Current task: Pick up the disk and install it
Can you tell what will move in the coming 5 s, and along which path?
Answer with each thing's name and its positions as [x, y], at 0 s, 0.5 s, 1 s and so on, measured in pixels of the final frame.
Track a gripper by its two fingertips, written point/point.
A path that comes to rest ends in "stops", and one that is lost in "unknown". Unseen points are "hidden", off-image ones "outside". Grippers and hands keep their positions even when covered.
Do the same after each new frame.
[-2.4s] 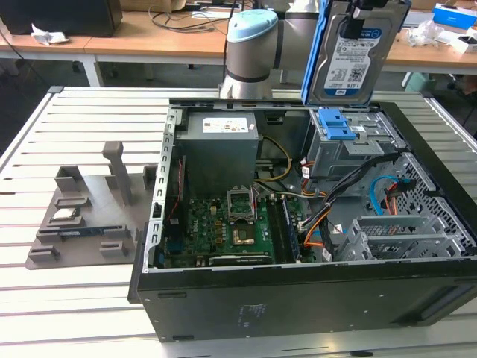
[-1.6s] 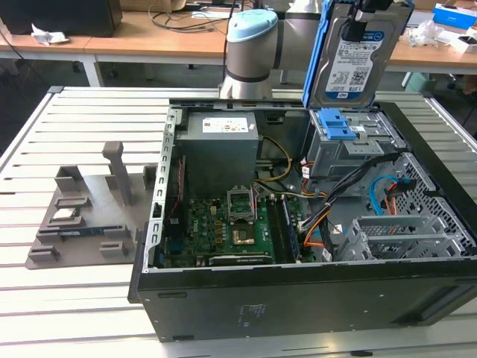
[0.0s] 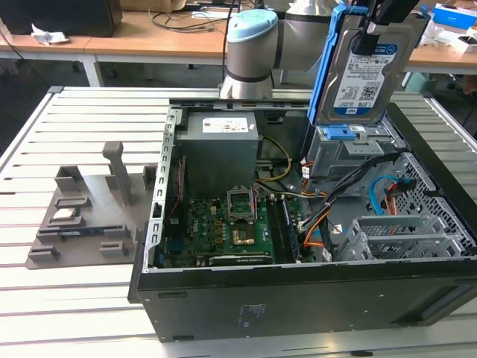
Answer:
hard drive in blue caddy: [365, 65] [368, 69] [371, 72] [375, 77] [380, 83] [385, 90] [391, 97] [397, 105] [403, 113] [408, 121] [414, 129]
black robot gripper: [362, 54]/[359, 46] [366, 57]/[363, 49] [368, 60]/[365, 52] [372, 66]/[369, 57] [377, 72]/[373, 63] [383, 79]/[379, 70] [389, 87]/[384, 77] [396, 95]/[391, 85] [403, 104]/[397, 93] [408, 112]/[403, 101] [416, 121]/[410, 110]

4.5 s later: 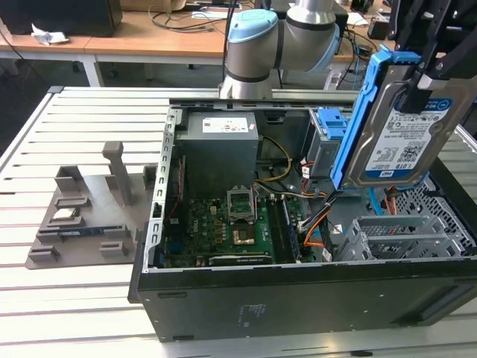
hard drive in blue caddy: [408, 121] [414, 129] [421, 136] [430, 139] [438, 143] [446, 146] [453, 151] [451, 161] [450, 170] [443, 175] [438, 175]
black robot gripper: [408, 112]/[403, 101] [416, 121]/[410, 110] [425, 128]/[419, 116] [436, 133]/[430, 121] [448, 137]/[441, 125] [459, 141]/[452, 129] [468, 146]/[460, 134] [465, 156]/[458, 144] [463, 166]/[456, 154] [454, 171]/[447, 158] [449, 171]/[442, 159]

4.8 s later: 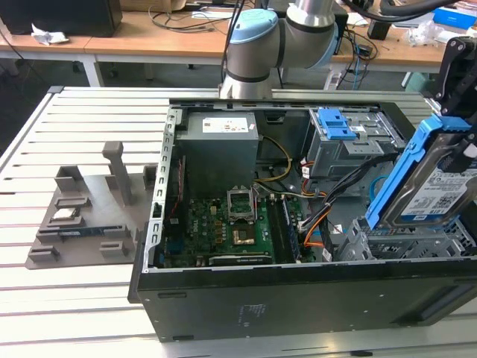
hard drive in blue caddy: [438, 175] [437, 175] [437, 175] [437, 175] [434, 177] [431, 179] [428, 183] [424, 189] [420, 194] [416, 200] [409, 210]
black robot gripper: [449, 171]/[443, 159] [449, 171]/[442, 159] [448, 172]/[441, 160] [448, 172]/[441, 160] [445, 173]/[438, 161] [441, 175]/[435, 163] [438, 180]/[432, 168] [434, 186]/[428, 174] [430, 191]/[424, 179] [425, 197]/[419, 185] [422, 202]/[415, 188]

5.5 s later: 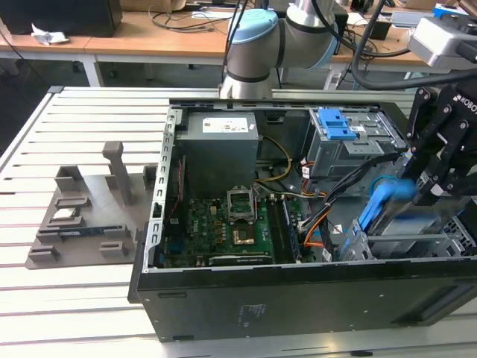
hard drive in blue caddy: [400, 223] [392, 237] [388, 245] stops
black robot gripper: [423, 204]/[412, 187] [417, 198]/[408, 186] [415, 193]/[407, 184] [417, 188]/[410, 181] [419, 184]/[412, 177] [421, 180]/[414, 174] [423, 175]/[417, 170] [419, 179]/[412, 173] [415, 183]/[408, 177] [411, 186]/[404, 180] [408, 189]/[401, 183]

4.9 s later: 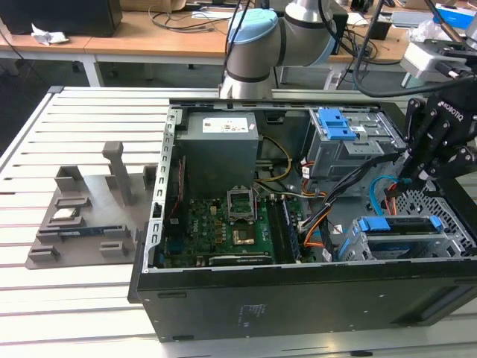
black power connector with red and orange wires: [400, 189] [399, 189] [399, 189] [399, 190] [403, 193] [414, 201] [417, 209] [418, 214] stops
black robot gripper: [408, 189]/[401, 183] [408, 189]/[402, 183] [407, 189]/[402, 184] [408, 191]/[404, 186] [412, 197]/[408, 192] [418, 207]/[414, 202] [422, 216]/[418, 211] [423, 222]/[418, 216] stops

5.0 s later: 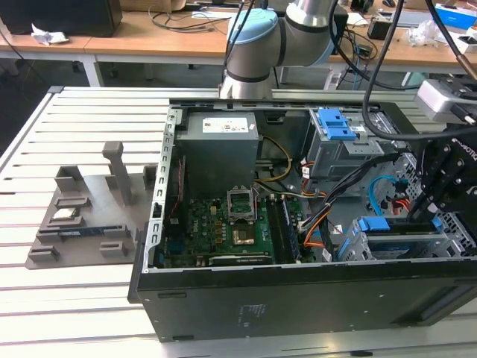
black robot gripper: [419, 221]/[414, 216] [421, 215]/[416, 210] [423, 210]/[418, 204] [425, 204]/[420, 198] [428, 198]/[422, 192] [432, 193]/[426, 186] [435, 190]/[428, 183] [435, 193]/[428, 183] [429, 193]/[422, 184] [421, 194]/[414, 184] [413, 194]/[406, 185]

